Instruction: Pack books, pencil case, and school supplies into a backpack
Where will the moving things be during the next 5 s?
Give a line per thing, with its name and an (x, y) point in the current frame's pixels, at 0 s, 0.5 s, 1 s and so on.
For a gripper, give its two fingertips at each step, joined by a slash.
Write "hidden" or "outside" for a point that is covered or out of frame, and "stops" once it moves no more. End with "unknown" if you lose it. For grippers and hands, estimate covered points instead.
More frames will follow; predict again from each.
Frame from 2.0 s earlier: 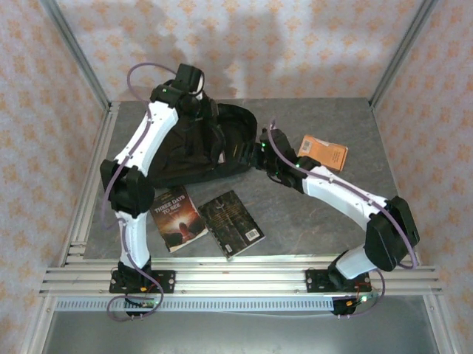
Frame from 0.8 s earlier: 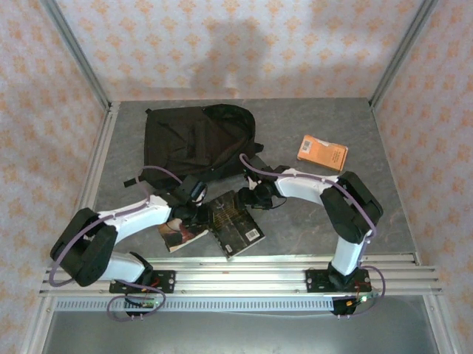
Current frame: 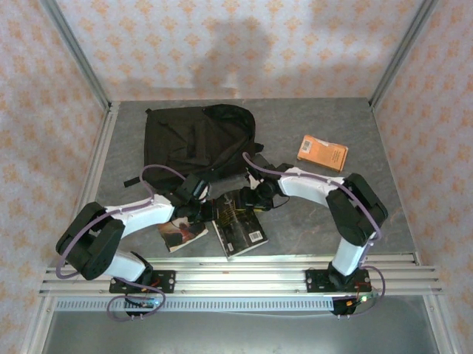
black paperback book: (236, 223) (232, 225) (226, 227) (226, 227) (227, 227) (228, 226) (227, 223) (227, 223) (237, 214) (239, 200) (245, 204)
robot's left gripper: (217, 218)/(217, 218) (216, 217)/(216, 217) (205, 218)/(210, 217) (198, 229)/(200, 229) (202, 230)/(202, 230) (204, 229)/(204, 229) (204, 229)/(204, 229) (204, 228)/(204, 228) (199, 222)/(205, 222) (202, 189)/(219, 195) (203, 187)/(214, 207)
robot's right gripper: (235, 211)/(247, 210) (232, 213)/(242, 215) (234, 214)/(241, 215) (236, 214)/(243, 215) (236, 214)/(243, 215) (233, 213)/(241, 215) (229, 205)/(237, 207) (221, 216)/(229, 218) (235, 211)/(238, 211) (239, 193)/(240, 191) (254, 211)/(254, 206)

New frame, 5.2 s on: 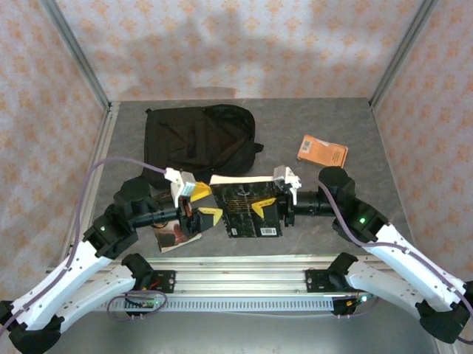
black paperback book: (248, 207) (245, 210) (245, 210) (245, 204) (227, 169) (217, 155) (214, 151) (249, 157) (298, 165) (306, 168) (302, 173)
robot's left gripper: (213, 192)/(220, 214) (218, 192)/(225, 220) (231, 211)/(231, 214) (230, 207)/(231, 210) (224, 175)/(226, 175) (209, 162)/(210, 162) (206, 161)/(206, 160) (202, 164)/(213, 157) (223, 136)/(246, 138) (236, 141)/(252, 147) (240, 147)/(241, 147)
robot's right gripper: (253, 210)/(253, 205) (252, 215)/(252, 210) (253, 214)/(253, 209) (254, 209)/(255, 197) (272, 162)/(289, 153) (249, 152)/(264, 159) (231, 151)/(232, 157) (254, 158)/(255, 159) (299, 166)/(303, 167) (307, 169)/(310, 170) (304, 173)/(307, 174)

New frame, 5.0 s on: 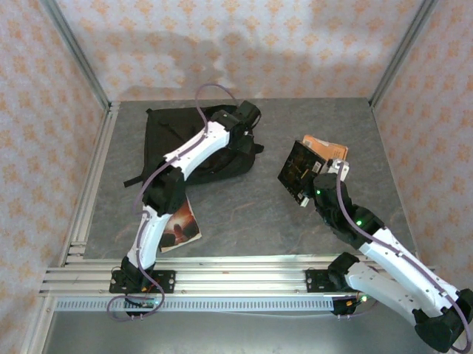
black backpack: (199, 145) (210, 151) (220, 157) (221, 156) (219, 153) (214, 150) stops
black paperback book: (302, 173) (293, 161) (283, 149) (249, 153) (233, 152) hidden hidden hidden hidden hidden hidden
red-brown Three Days to See book: (174, 219) (175, 222) (176, 226) (176, 226) (176, 226) (176, 226) (176, 226) (176, 226) (184, 224) (205, 221) (214, 220)
robot's left gripper: (240, 147)/(241, 147) (248, 158)/(248, 158) (235, 147)/(235, 147) (230, 142)/(230, 142) (231, 139)/(231, 139) (231, 127)/(231, 127) (238, 122)/(247, 122) (206, 143)/(222, 140) (179, 220)/(195, 217) (219, 215)/(231, 216) (209, 202)/(226, 202)
robot's right gripper: (304, 173)/(307, 174) (307, 161)/(310, 162) (289, 151)/(292, 152) (262, 146)/(264, 148) (231, 145)/(233, 147) (220, 135)/(234, 146) (256, 122)/(275, 132) (270, 143)/(291, 149) (255, 173)/(276, 173) (253, 177)/(274, 176) (255, 188)/(271, 187)

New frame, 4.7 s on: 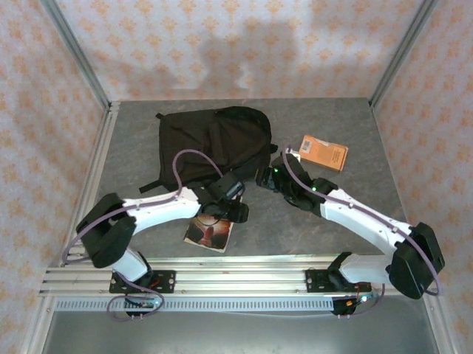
red-brown Three Days to See book: (214, 220) (214, 220) (214, 220) (230, 221) (236, 221) (229, 221) (227, 221) (225, 222) (224, 223) (223, 222) (224, 216)
robot's left gripper: (233, 216)/(246, 218) (187, 218)/(204, 215) (190, 222)/(206, 220) (211, 224)/(224, 223) (221, 226)/(233, 226) (218, 225)/(231, 225) (204, 224)/(218, 224) (205, 225)/(216, 224) (206, 225)/(216, 224) (206, 225)/(216, 224) (198, 214)/(216, 212)
robot's right gripper: (257, 179)/(277, 178) (248, 200)/(262, 199) (245, 207)/(260, 206) (241, 215)/(256, 215) (244, 214)/(252, 216) (244, 214)/(244, 214) (243, 214)/(243, 214) (237, 217)/(243, 218) (234, 216)/(239, 217) (237, 217)/(238, 217) (238, 207)/(238, 207)

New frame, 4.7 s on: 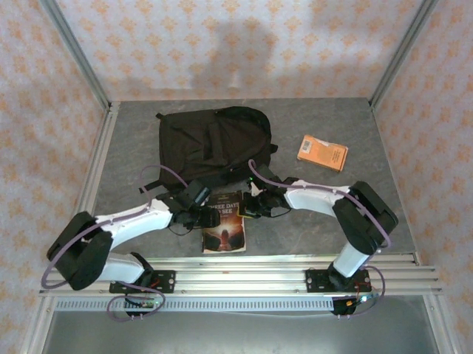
red-brown Three Days to See book: (223, 222) (224, 211) (225, 201) (223, 198) (211, 184) (190, 158) (186, 153) (183, 148) (190, 148) (197, 148) (237, 146)
robot's left gripper: (204, 223)/(218, 223) (193, 214)/(213, 210) (191, 196)/(210, 195) (214, 192)/(221, 191) (204, 180)/(205, 180) (184, 155)/(185, 154) (179, 146)/(179, 145) (176, 146)/(176, 144) (176, 144)/(177, 143) (182, 146)/(183, 145) (198, 142)/(208, 136)
robot's right gripper: (237, 216)/(238, 216) (242, 200)/(242, 200) (242, 195)/(242, 195) (241, 191)/(241, 191) (240, 179)/(255, 174) (222, 165)/(230, 169) (211, 160)/(217, 166) (203, 164)/(212, 169) (200, 158)/(206, 164) (201, 149)/(202, 150) (244, 140)/(246, 141)

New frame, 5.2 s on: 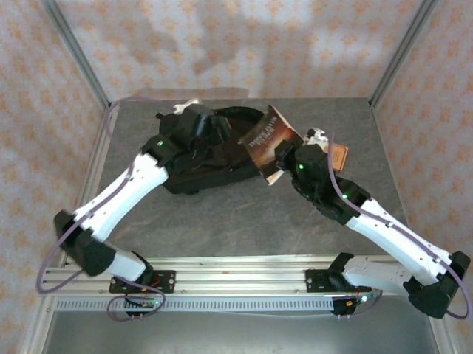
black backpack: (214, 148) (214, 148) (214, 148) (214, 148) (212, 155) (209, 164) (211, 163) (212, 163) (217, 163) (212, 165) (208, 174)
red-brown Three Days to See book: (273, 144) (298, 160) (301, 160) (302, 159) (299, 153) (294, 145) (277, 151) (260, 157) (260, 158) (259, 159) (244, 177)
robot's left gripper: (206, 134)/(224, 127) (216, 134)/(237, 133) (207, 138)/(226, 137) (220, 143)/(220, 143) (211, 134)/(212, 134) (206, 139)/(206, 139) (210, 139)/(217, 139) (231, 126)/(249, 128) (254, 139)/(264, 141) (235, 133)/(235, 133) (214, 131)/(214, 131)
robot's right gripper: (275, 145)/(277, 145) (297, 159)/(299, 160) (300, 159)/(303, 160) (302, 158)/(305, 158) (302, 145)/(304, 145) (296, 143)/(299, 143) (264, 150)/(266, 151) (261, 152)/(262, 152) (260, 153)/(262, 154) (262, 156)/(263, 156) (250, 171)/(252, 172)

